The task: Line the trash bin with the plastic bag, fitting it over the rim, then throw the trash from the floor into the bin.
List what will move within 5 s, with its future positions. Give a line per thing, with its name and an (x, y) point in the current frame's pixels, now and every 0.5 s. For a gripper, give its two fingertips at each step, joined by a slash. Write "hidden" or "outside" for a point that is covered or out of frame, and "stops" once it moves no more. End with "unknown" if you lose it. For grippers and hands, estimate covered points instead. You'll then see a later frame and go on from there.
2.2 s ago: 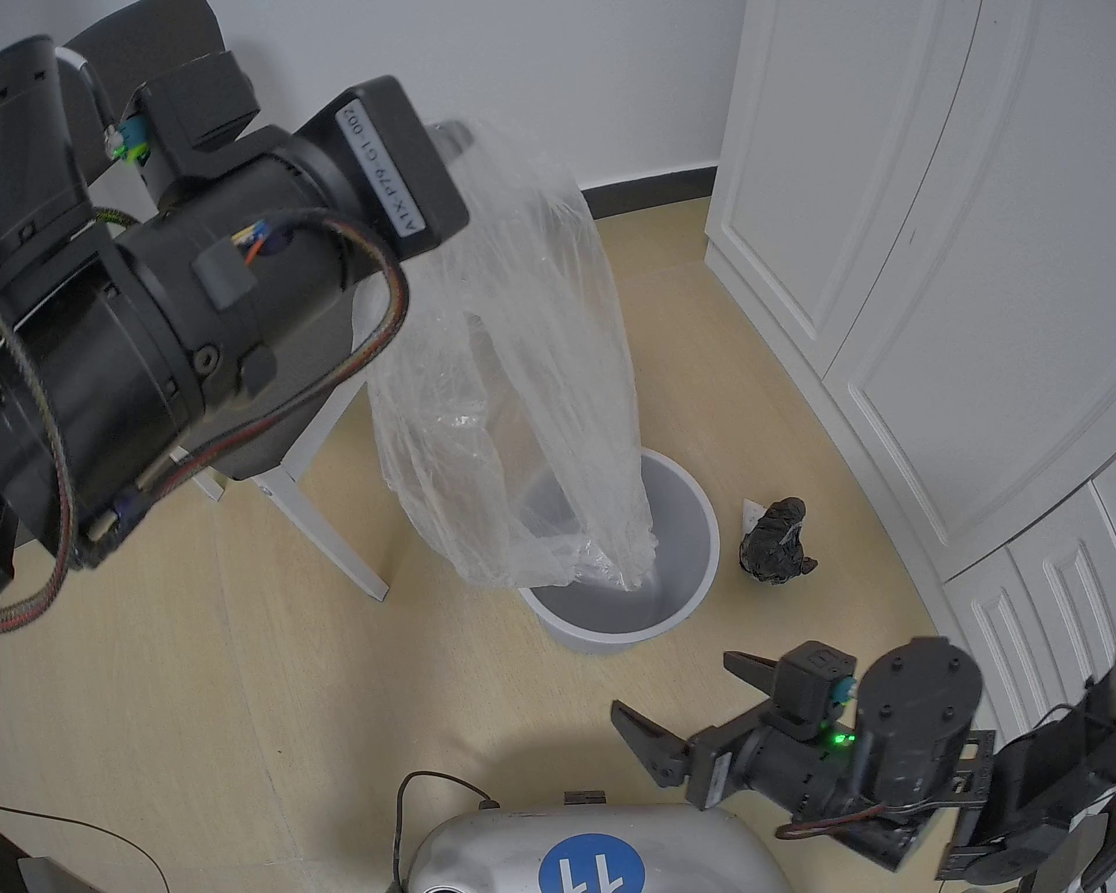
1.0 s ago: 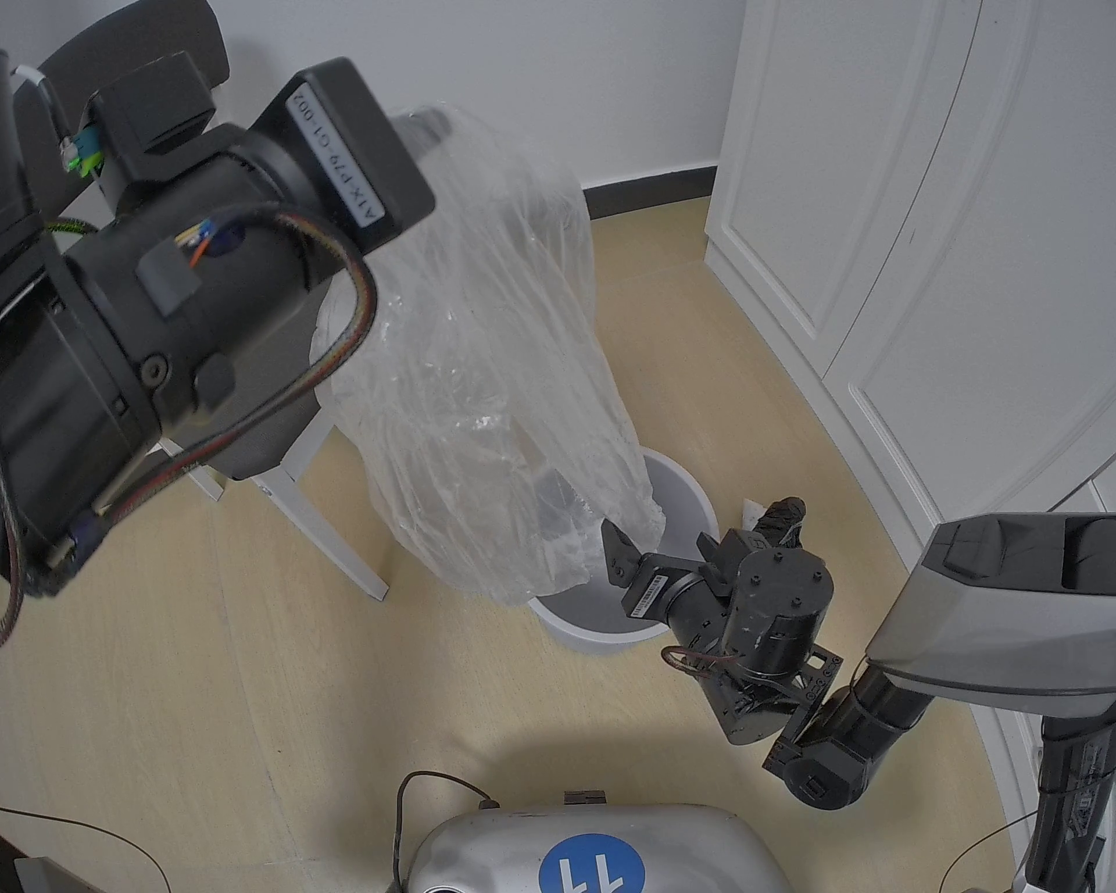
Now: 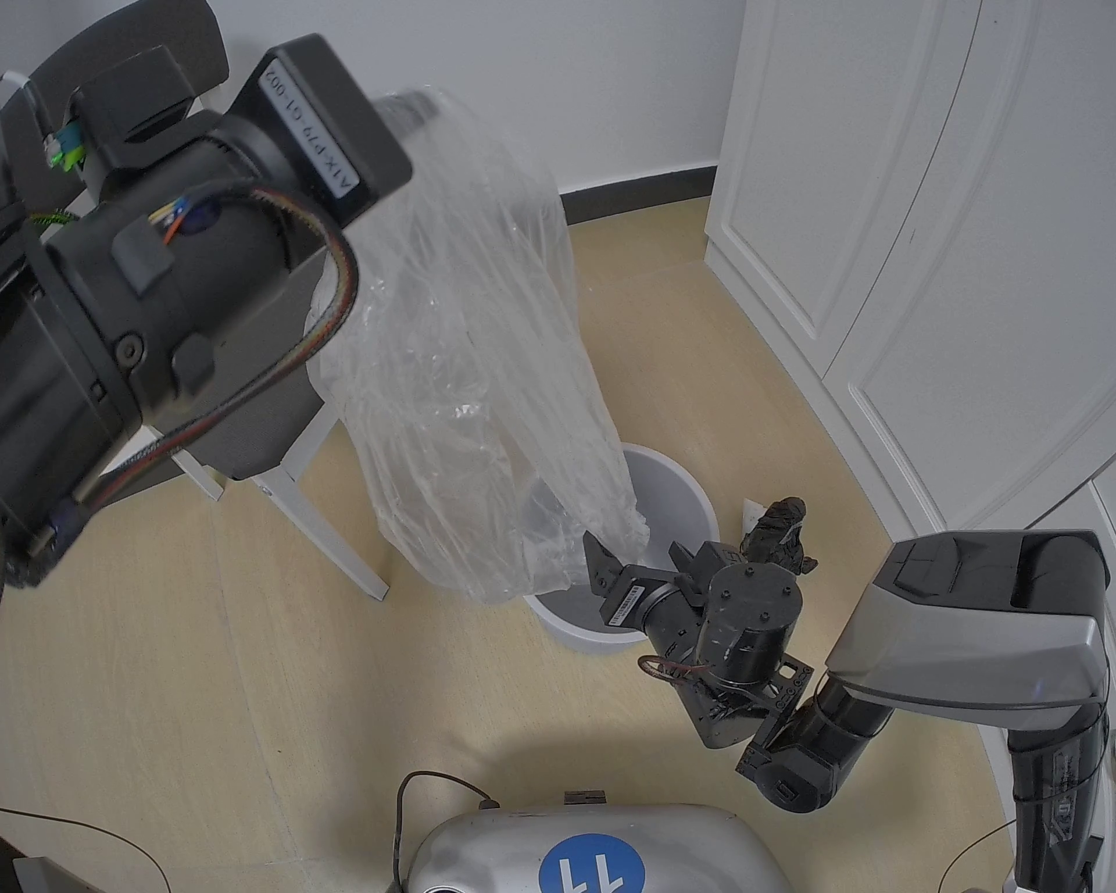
clear plastic bag: (469, 361) (502, 393) (555, 480) (640, 512) (668, 520) (654, 522) (647, 533) (648, 555) (651, 558) (641, 559) (637, 551)
robot's left gripper: (426, 120)/(435, 114) (405, 201)/(412, 196) (390, 361)/(397, 359) (383, 479)/(391, 480) (370, 507)/(376, 508) (397, 455)/(404, 455) (493, 476)/(500, 476) (545, 485)/(552, 484) (548, 505)/(554, 504) (533, 511)/(539, 510) (500, 513)/(504, 511)
robot's right gripper: (593, 532)/(672, 547) (656, 521)/(661, 521) (781, 465)/(786, 465) (943, 465)/(947, 464) (949, 487)/(953, 486) (908, 491)/(912, 489) (833, 454)/(838, 453) (807, 503)/(811, 501) (805, 524)/(809, 522) (791, 530)/(795, 529) (793, 490)/(797, 490)

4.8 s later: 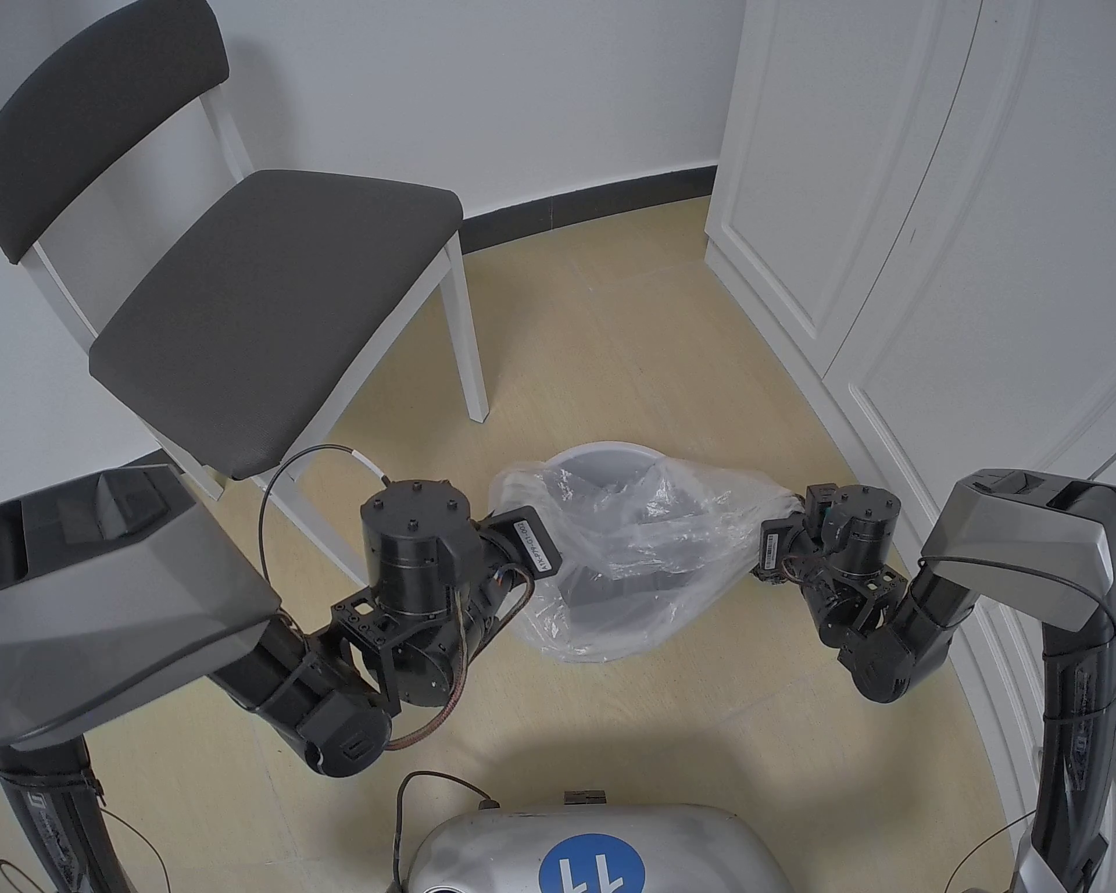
clear plastic bag: (635, 551) (642, 550) (649, 549) (656, 548) (649, 561) (643, 574) (637, 581) (629, 566) (625, 568) (623, 583) (619, 579)
robot's left gripper: (516, 508)/(521, 506) (475, 494)/(479, 492) (448, 520)/(452, 518) (426, 548)/(431, 547) (403, 576)/(408, 576) (401, 600)/(406, 601) (430, 590)/(435, 591) (438, 540)/(443, 540) (423, 579)/(429, 580) (438, 598)/(444, 599) (444, 579)/(450, 580)
robot's right gripper: (791, 500)/(795, 499) (798, 472)/(802, 472) (827, 500)/(831, 500) (852, 541)/(856, 540) (860, 578)/(864, 576) (865, 587)/(869, 585) (846, 579)/(849, 577) (828, 540)/(832, 538) (831, 576)/(835, 574) (813, 586)/(816, 584) (803, 588)/(807, 586)

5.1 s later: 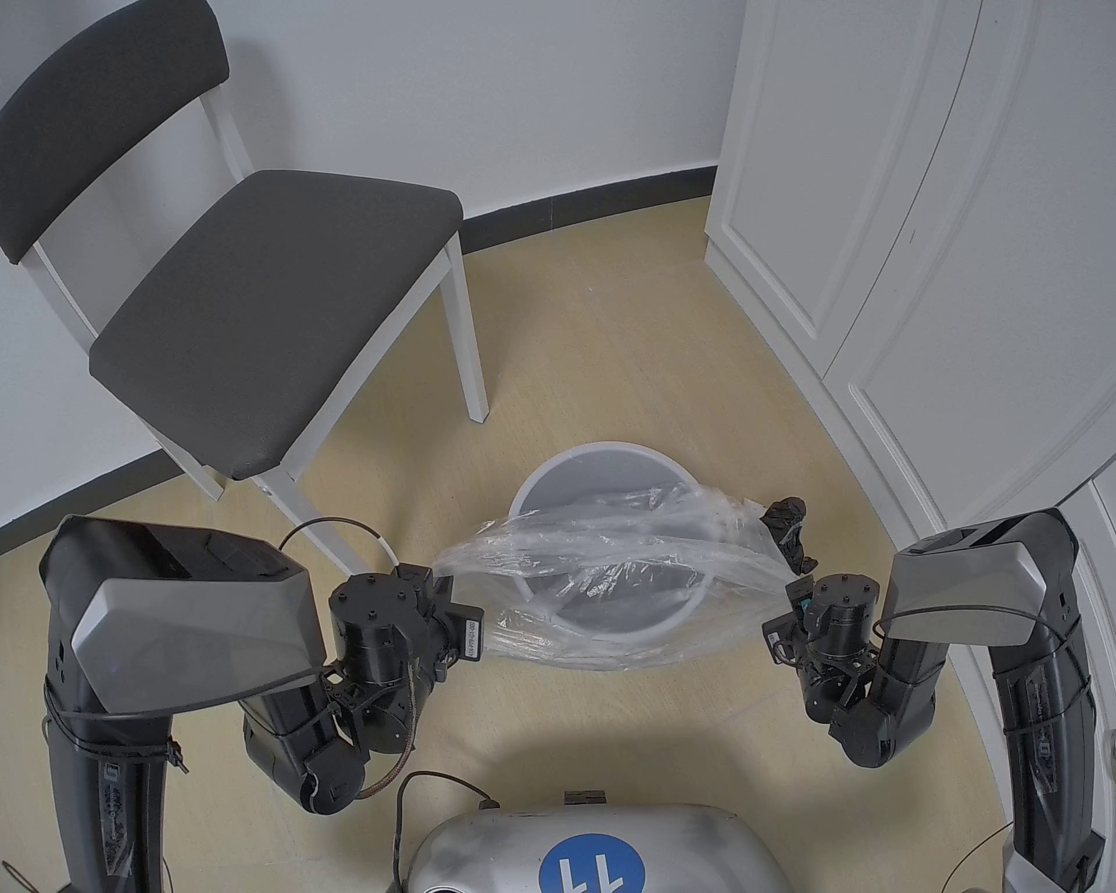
clear plastic bag: (619, 579) (622, 579) (623, 579) (623, 581) (623, 586) (620, 598) (604, 605) (612, 593) (613, 592) (618, 587) (622, 565)
robot's left gripper: (443, 576)/(448, 577) (441, 572)/(446, 573) (439, 571)/(445, 572) (439, 573)/(444, 574) (391, 581)/(483, 602) (399, 620)/(486, 669) (393, 601)/(483, 646) (434, 575)/(529, 597) (434, 573)/(529, 595) (431, 568)/(527, 589) (426, 576)/(525, 604)
robot's right gripper: (802, 589)/(807, 587) (744, 637)/(814, 595) (759, 652)/(826, 599) (748, 614)/(831, 562) (723, 614)/(806, 562) (713, 628)/(796, 574) (703, 641)/(784, 586) (677, 652)/(760, 599) (670, 622)/(735, 591) (721, 546)/(726, 545) (712, 414)/(717, 413)

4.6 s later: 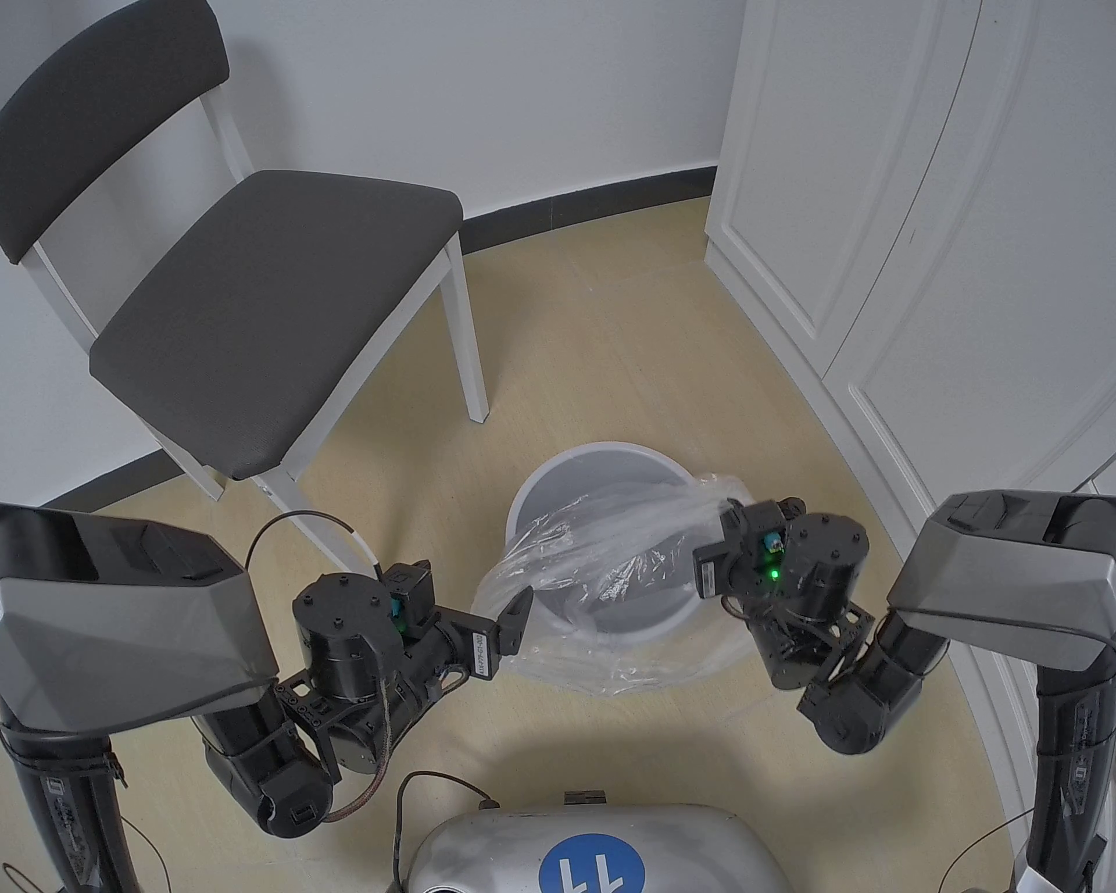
clear plastic bag: (619, 586) (623, 557) (627, 529) (626, 522) (623, 520) (621, 518) (622, 521) (622, 523) (620, 524) (616, 524) (611, 521)
robot's left gripper: (428, 570)/(525, 593) (426, 577)/(525, 605) (425, 572)/(524, 601) (425, 569)/(525, 598) (425, 568)/(525, 597) (425, 568)/(525, 597) (432, 576)/(533, 605) (440, 587)/(540, 616) (446, 586)/(544, 605) (418, 580)/(513, 593) (388, 556)/(479, 560)
robot's right gripper: (724, 504)/(729, 503) (704, 395)/(708, 395) (637, 394)/(642, 393) (612, 386)/(616, 386) (601, 396)/(605, 397) (592, 386)/(620, 388) (568, 379)/(654, 380) (594, 491)/(677, 460) (679, 467)/(759, 436) (701, 450)/(775, 453) (700, 416)/(771, 428)

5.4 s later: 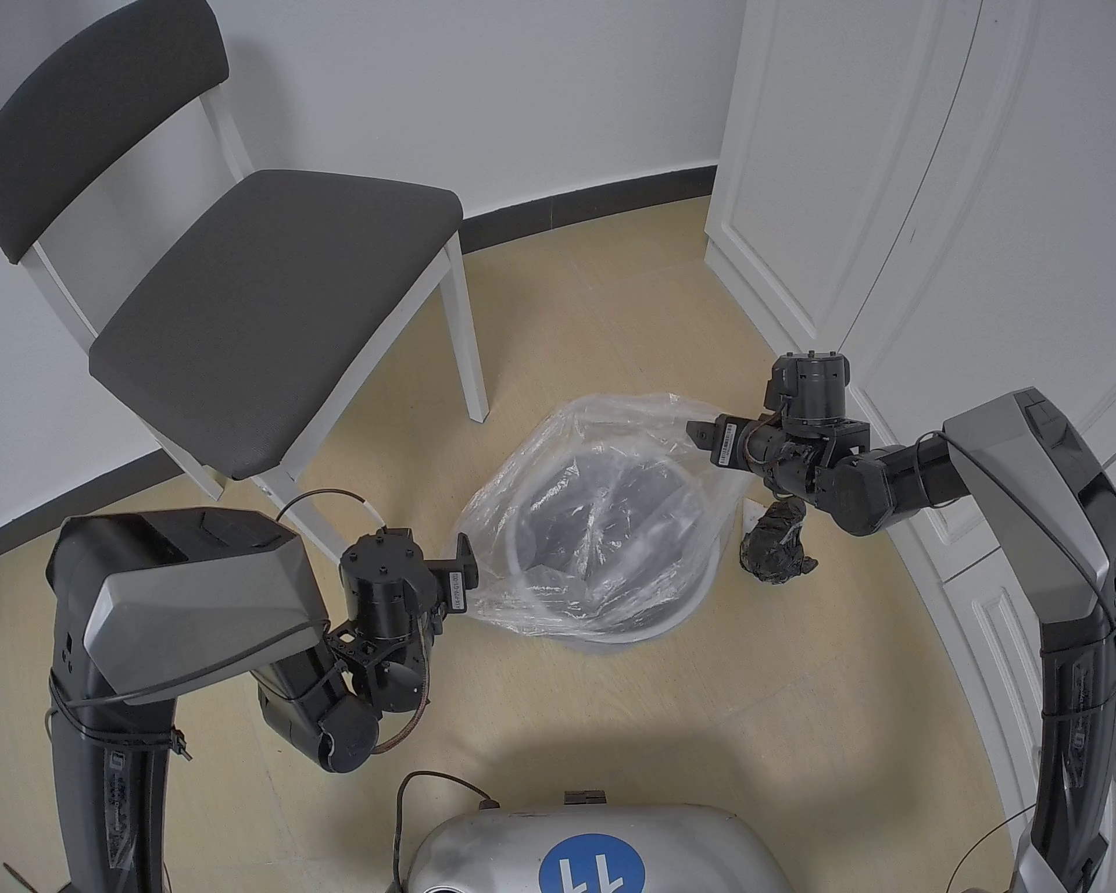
clear plastic bag: (605, 520) (605, 516) (598, 515) (598, 527) (596, 539) (586, 586) (588, 579) (588, 577) (587, 581) (582, 590) (582, 590)
light grey trash bin: (612, 548) (612, 548) (612, 548) (612, 548) (607, 551) (579, 597) stops
robot's left gripper: (370, 543)/(459, 542) (373, 535)/(460, 528) (367, 535)/(451, 525) (368, 546)/(451, 539) (371, 559)/(454, 554) (370, 559)/(457, 557) (363, 538)/(454, 535) (370, 532)/(464, 531) (371, 532)/(466, 531) (378, 538)/(474, 538) (401, 551)/(499, 561)
robot's right gripper: (692, 427)/(763, 438) (676, 409)/(744, 427) (666, 410)/(729, 434) (662, 436)/(724, 457) (666, 454)/(729, 472) (668, 512)/(738, 510) (679, 470)/(750, 473) (662, 439)/(730, 452) (666, 472)/(728, 486) (664, 496)/(728, 506) (716, 476)/(787, 468)

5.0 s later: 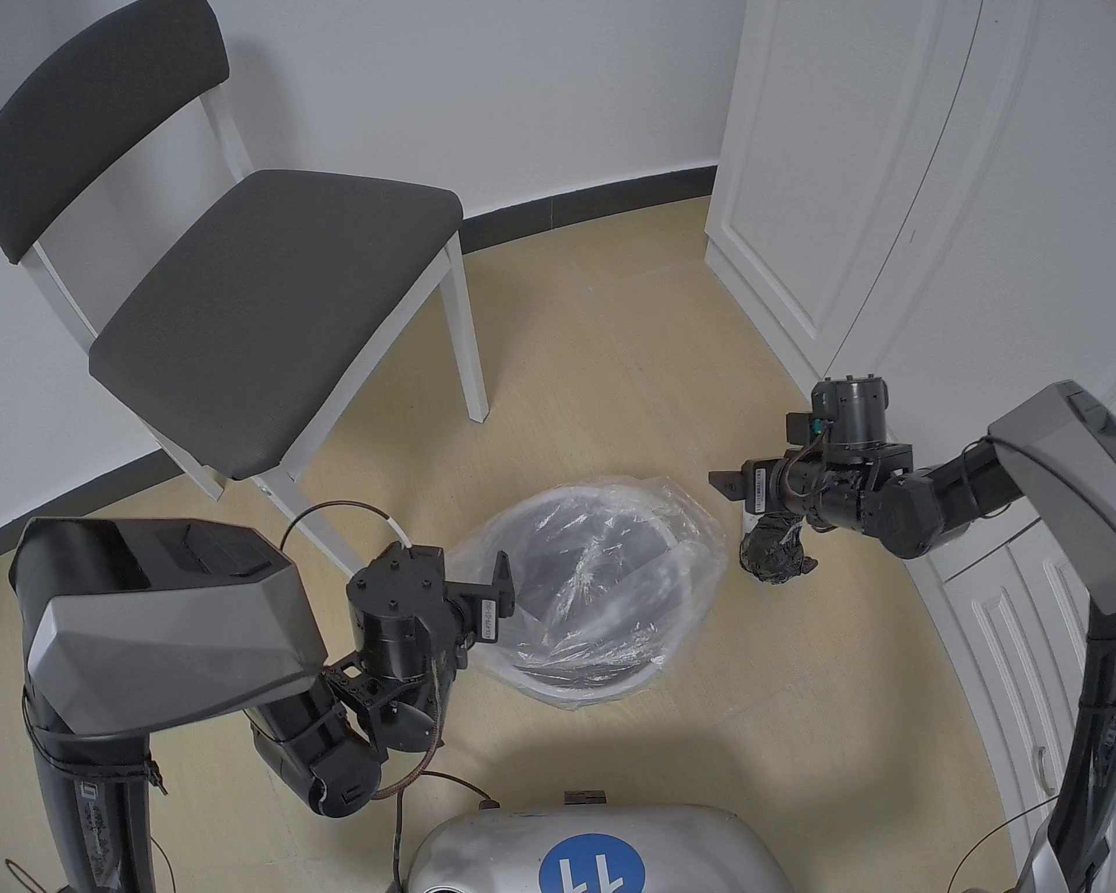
robot's left gripper: (401, 551)/(499, 561) (458, 557)/(554, 594) (470, 543)/(566, 577) (490, 544)/(583, 567) (493, 595)/(583, 630) (483, 675)/(573, 727) (504, 666)/(590, 729) (545, 639)/(613, 711) (566, 632)/(627, 701) (602, 680)/(606, 684) (610, 733)/(614, 736)
robot's right gripper: (716, 476)/(787, 468) (783, 458)/(854, 451) (818, 486)/(886, 494) (872, 472)/(937, 468) (891, 460)/(953, 458) (896, 458)/(957, 456) (896, 462)/(956, 459) (894, 466)/(955, 462) (894, 466)/(954, 462) (892, 469)/(953, 465) (887, 478)/(949, 469)

